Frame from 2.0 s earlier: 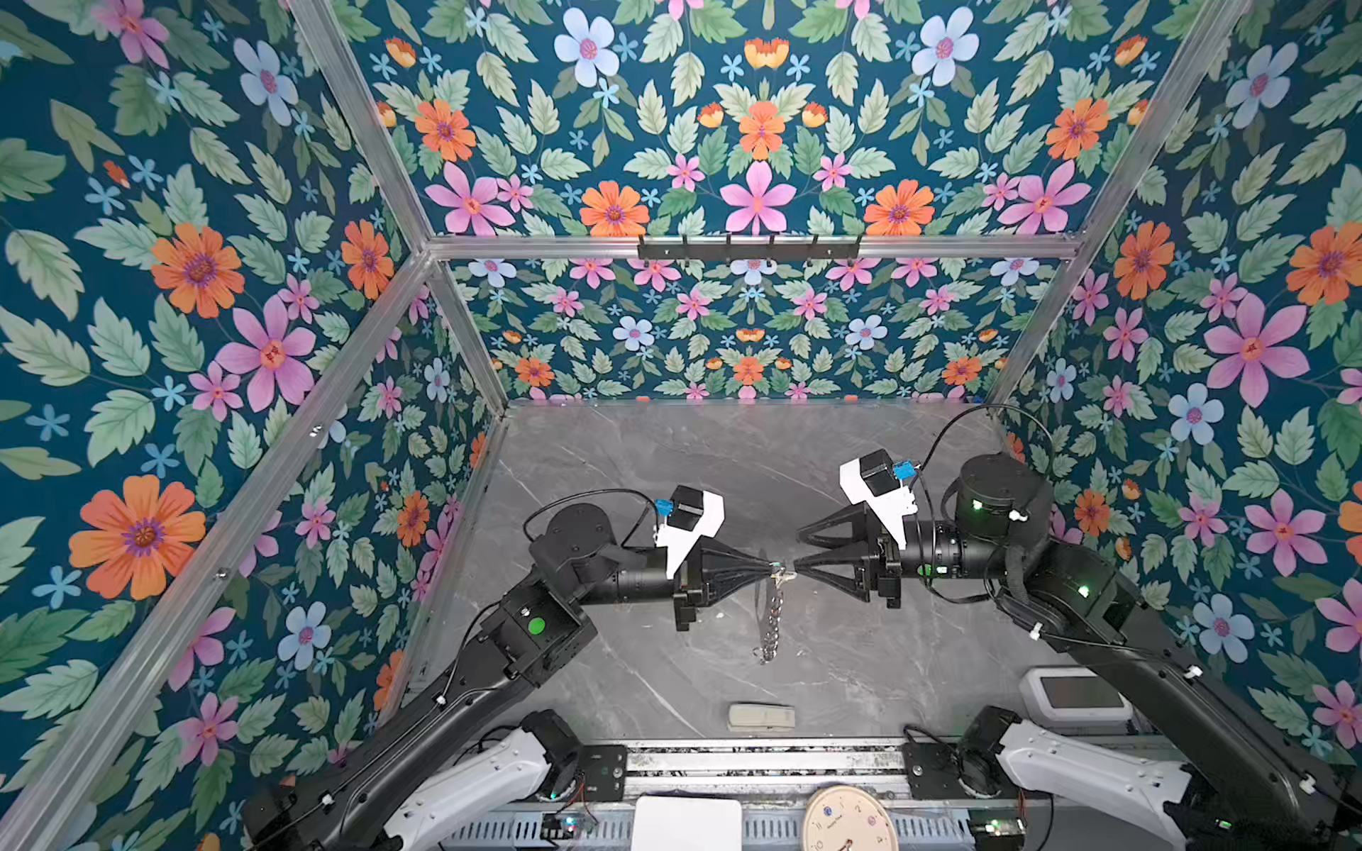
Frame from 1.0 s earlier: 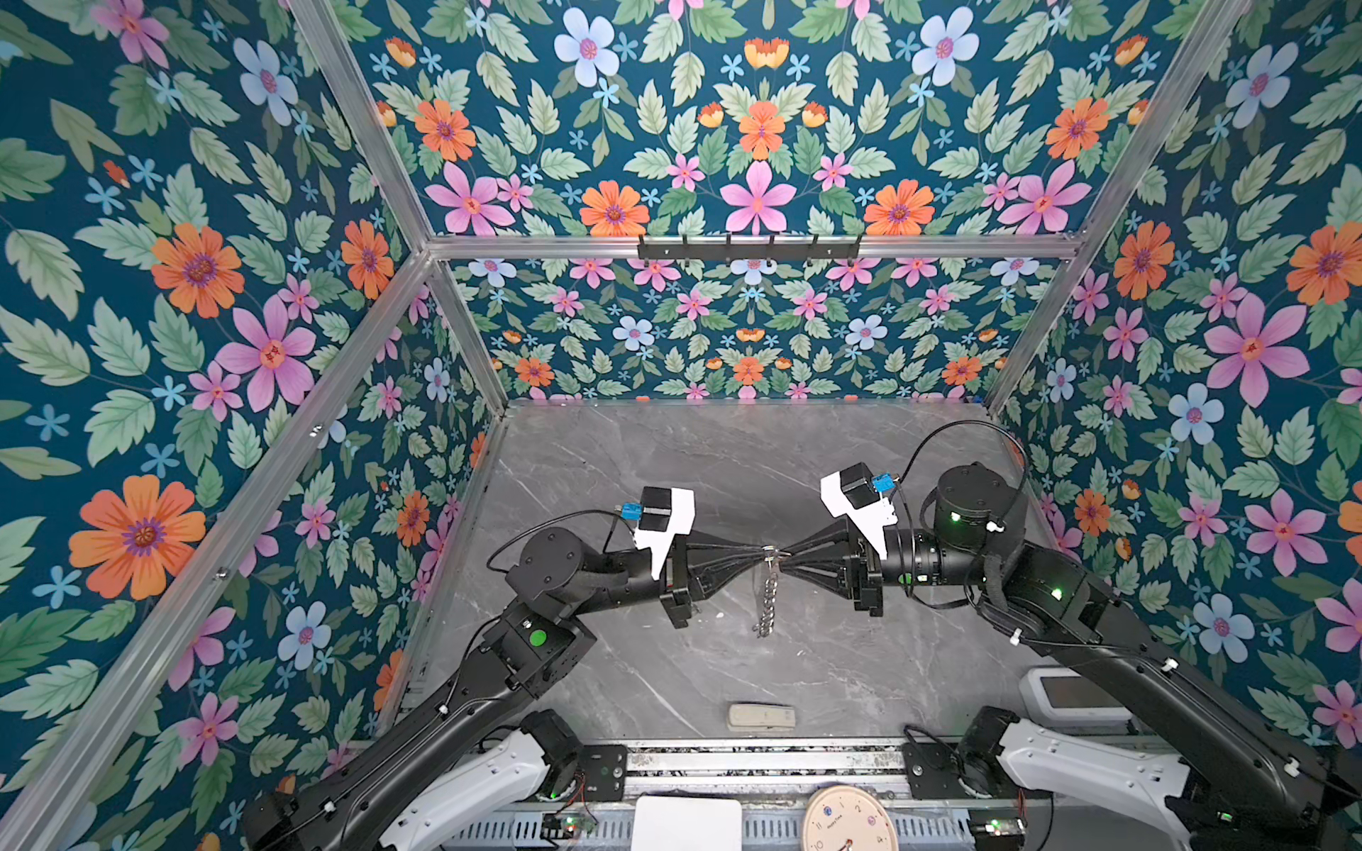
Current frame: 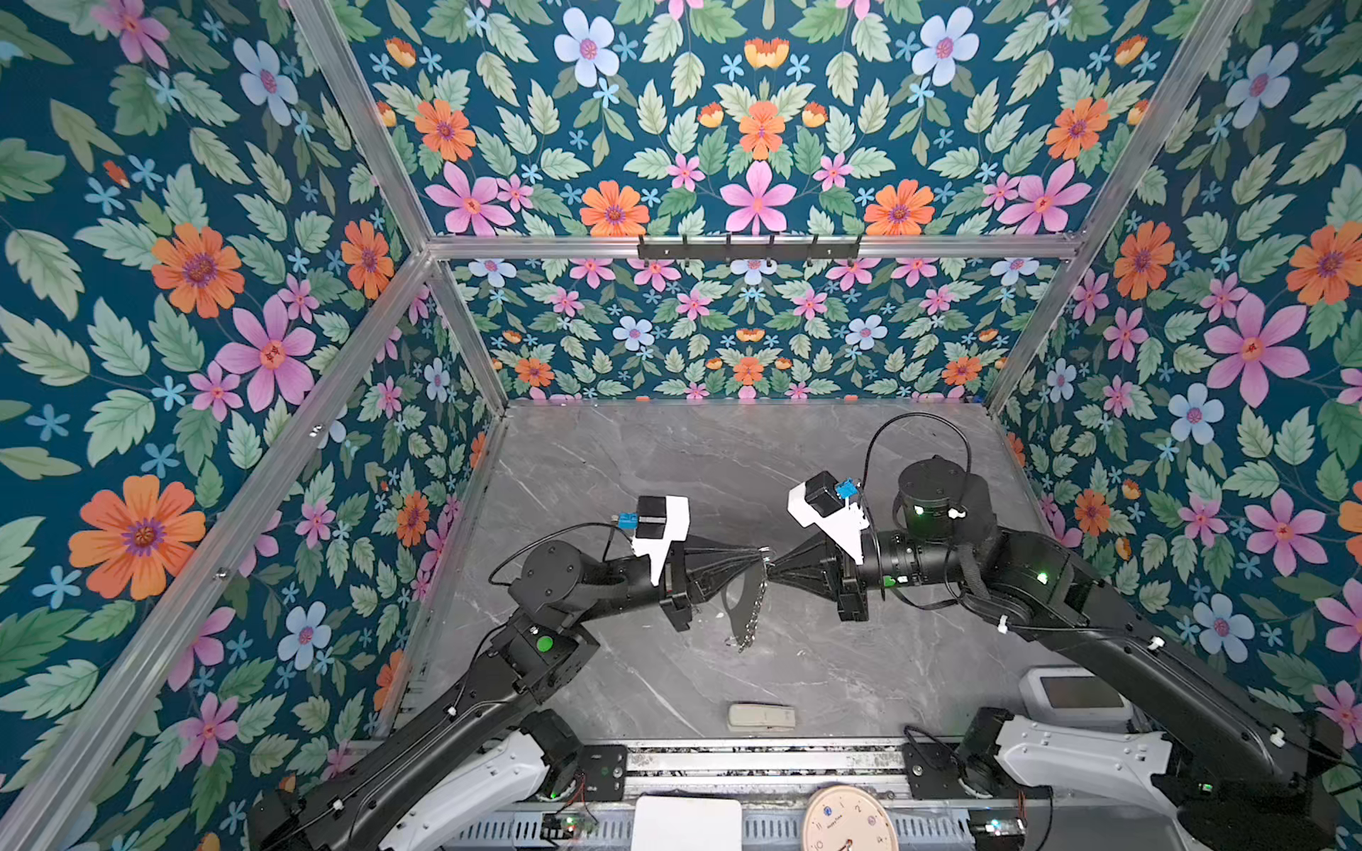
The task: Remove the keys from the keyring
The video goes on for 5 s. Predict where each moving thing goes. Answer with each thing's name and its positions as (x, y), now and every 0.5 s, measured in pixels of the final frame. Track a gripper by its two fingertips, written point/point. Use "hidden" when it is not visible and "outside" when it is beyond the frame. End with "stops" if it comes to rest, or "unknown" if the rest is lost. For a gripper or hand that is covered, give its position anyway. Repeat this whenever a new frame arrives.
large metal keyring plate with small rings: (745, 598) (766, 595) (747, 611) (751, 613) (764, 608) (755, 614) (768, 617) (783, 611) (779, 613) (764, 616) (760, 600)
robot's left gripper: (760, 553)/(760, 553) (759, 554)/(759, 554) (761, 566)/(761, 566) (760, 569)/(760, 569) (760, 568)/(760, 568) (758, 551)/(761, 572) (777, 564)/(779, 576) (782, 570)/(782, 576) (779, 574)/(779, 574) (766, 572)/(766, 572) (761, 557)/(761, 557)
robot's right gripper: (768, 574)/(768, 574) (773, 590)/(775, 568) (797, 578)/(800, 550) (775, 579)/(775, 560) (771, 569)/(771, 569) (785, 562)/(785, 561) (789, 571)/(789, 570) (788, 570)/(788, 570) (784, 570)/(785, 565) (792, 576)/(797, 549) (777, 583)/(781, 554)

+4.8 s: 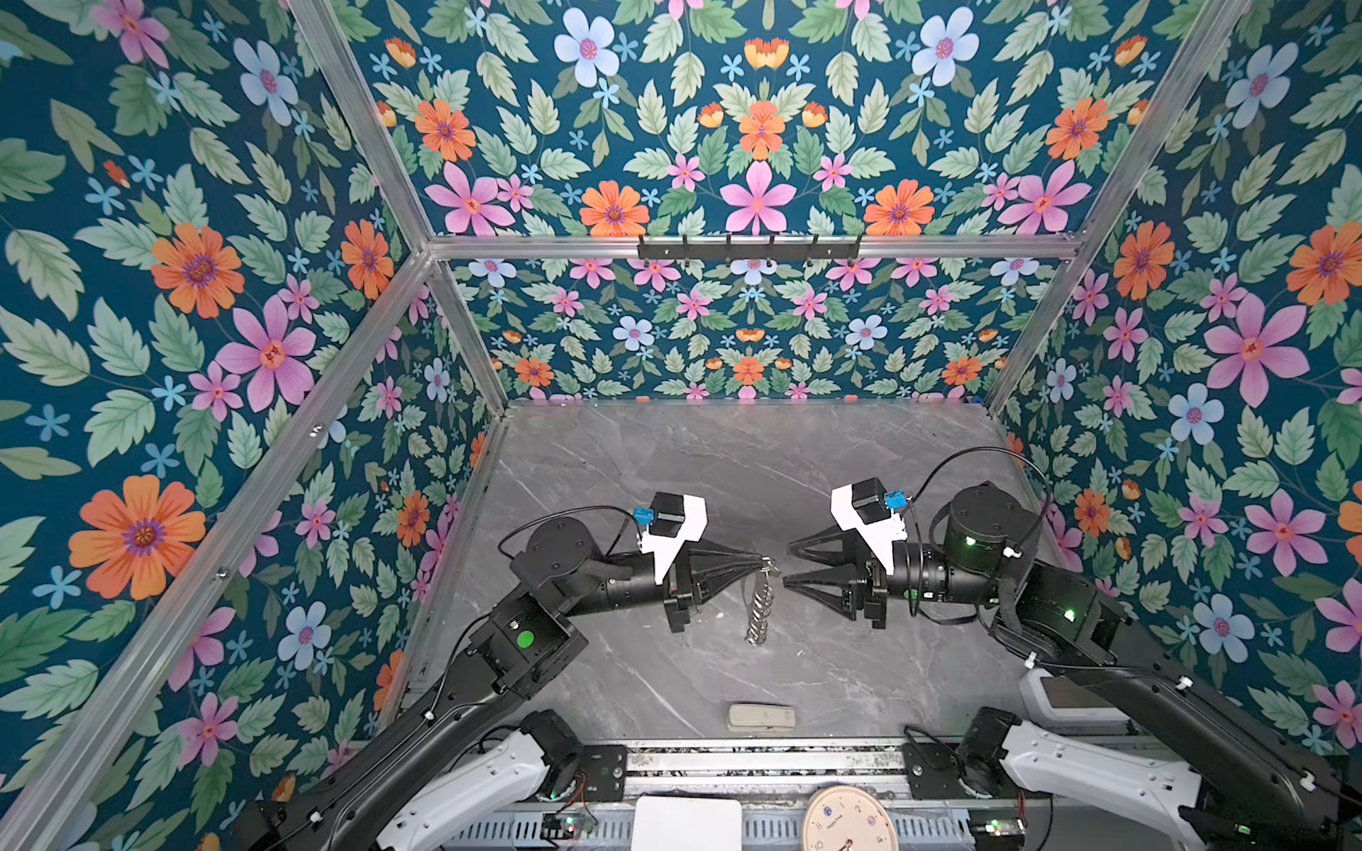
robot's right gripper: (784, 580)/(788, 551) (771, 574)/(774, 555) (770, 560)/(771, 559) (761, 572)/(761, 571) (758, 578)/(759, 575) (786, 592)/(790, 565) (770, 583)/(772, 567) (769, 575)/(769, 574) (784, 563)/(784, 562) stops

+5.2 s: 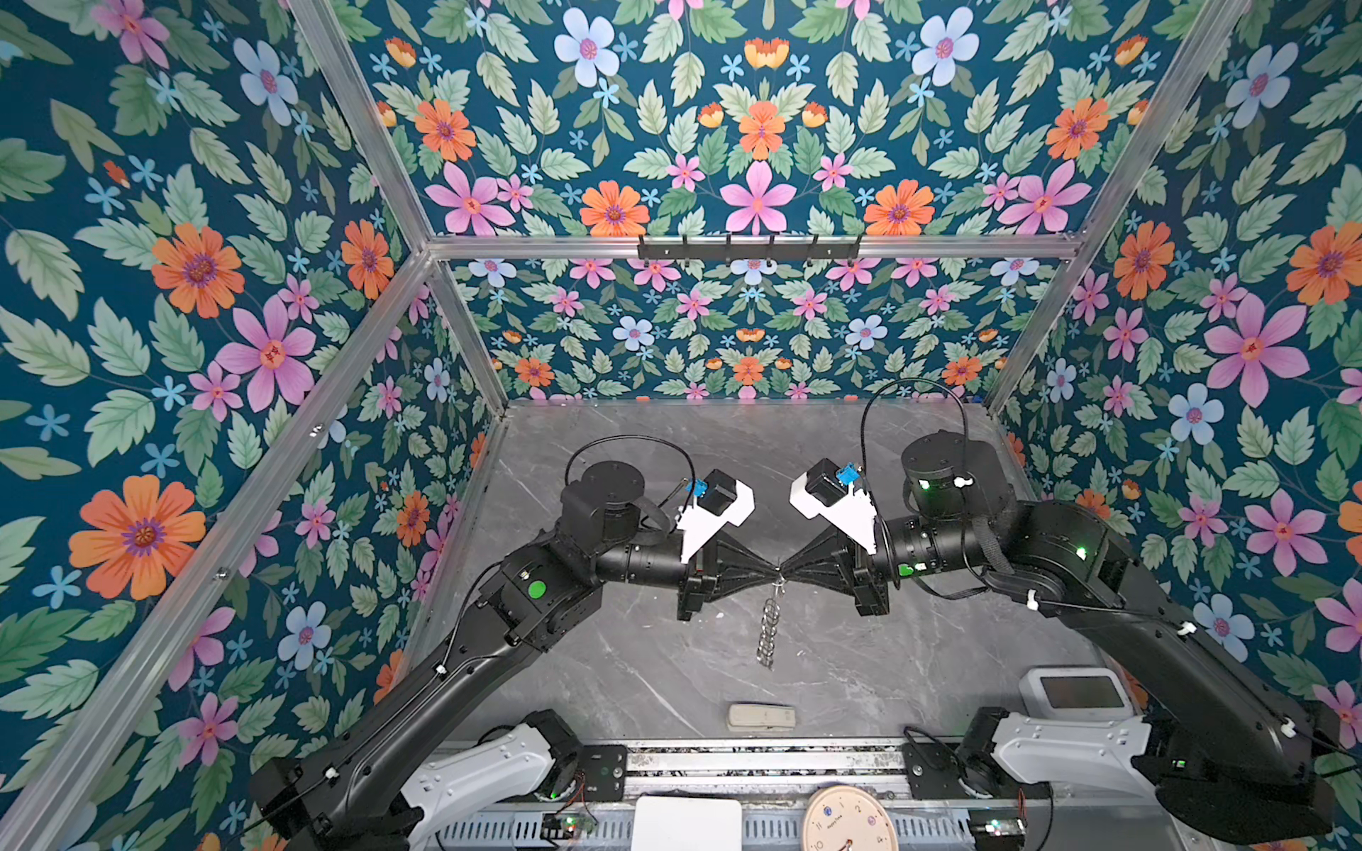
large metal keyring plate with small rings: (768, 621) (762, 621) (775, 602) (766, 602) (790, 606) (770, 610) (766, 604) (747, 598) (721, 602) (728, 597) (737, 580)
small metal key: (781, 583) (777, 581) (777, 574) (777, 572) (779, 566) (781, 571) (777, 574) (811, 545) (777, 617) stops
robot's left gripper: (779, 576)/(779, 577) (771, 577)/(771, 577) (769, 567)/(769, 567) (772, 566)/(772, 566) (770, 567)/(770, 567) (770, 565)/(770, 565) (764, 569)/(764, 569) (740, 562)/(740, 562) (721, 556)/(721, 556) (724, 555)/(724, 555) (742, 536)/(742, 536)
robot's right gripper: (783, 570)/(784, 569) (788, 571)/(793, 545) (786, 584)/(792, 556) (778, 582)/(783, 558) (779, 567)/(779, 565) (769, 582)/(769, 581) (777, 580)/(778, 579) (815, 553)/(815, 553) (778, 610)/(778, 610) (774, 613)/(786, 614) (809, 567)/(824, 567)

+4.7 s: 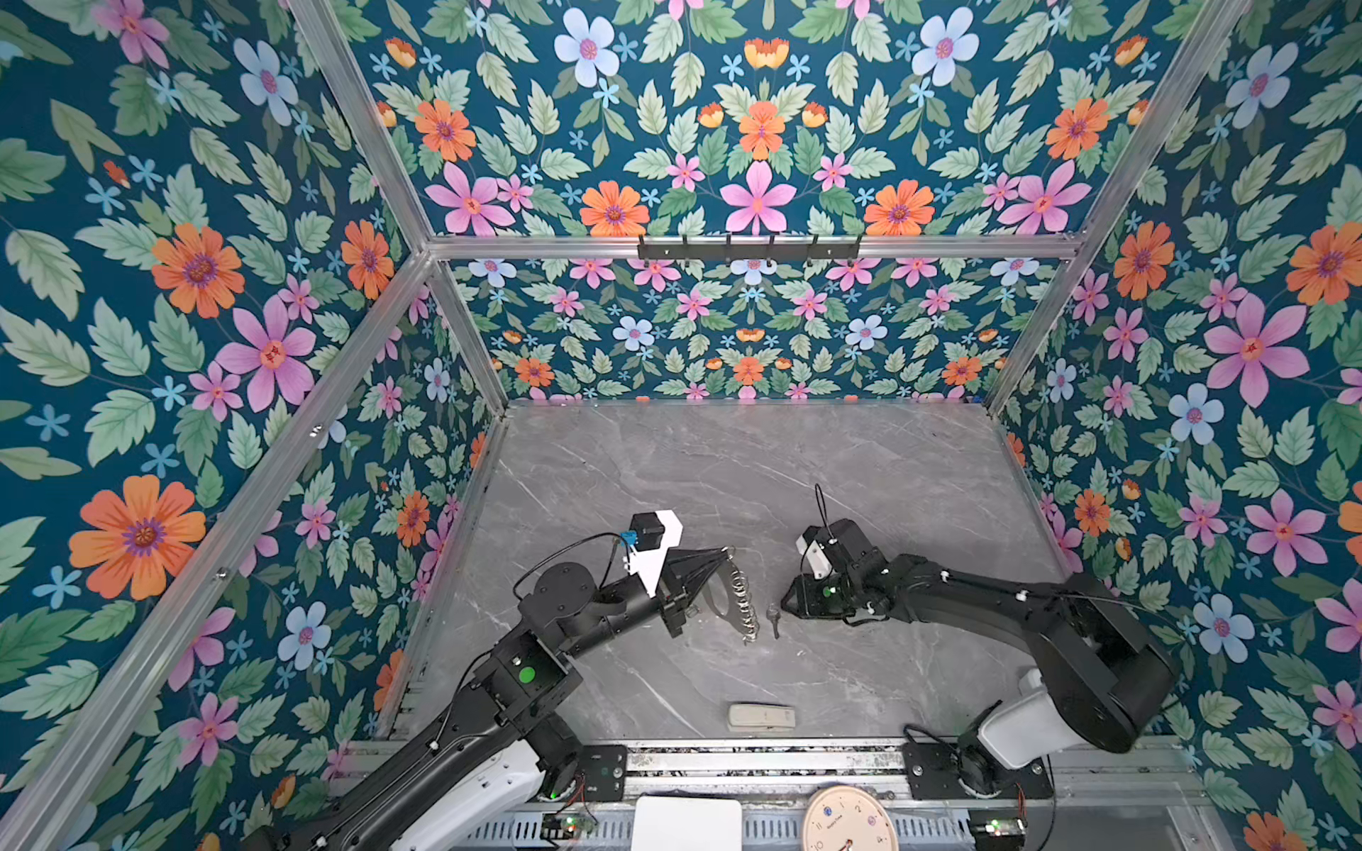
large metal keyring plate with small rings: (730, 596) (740, 571) (749, 546) (768, 533) (790, 538) stops
robot's left gripper: (727, 553)/(727, 553) (744, 532)/(744, 532) (748, 506)/(748, 506) (748, 505)/(757, 506) (709, 473)/(755, 483) (542, 467)/(601, 450) (514, 537)/(565, 521) (522, 524)/(574, 511) stops
robot's right gripper: (783, 605)/(798, 606) (822, 564)/(838, 563) (842, 562)/(858, 560) (851, 571)/(867, 569) (846, 566)/(886, 562) (867, 527)/(919, 533) (879, 529)/(935, 536) (873, 527)/(930, 529) (911, 489)/(970, 497) (921, 528)/(973, 539) (915, 519)/(965, 529)

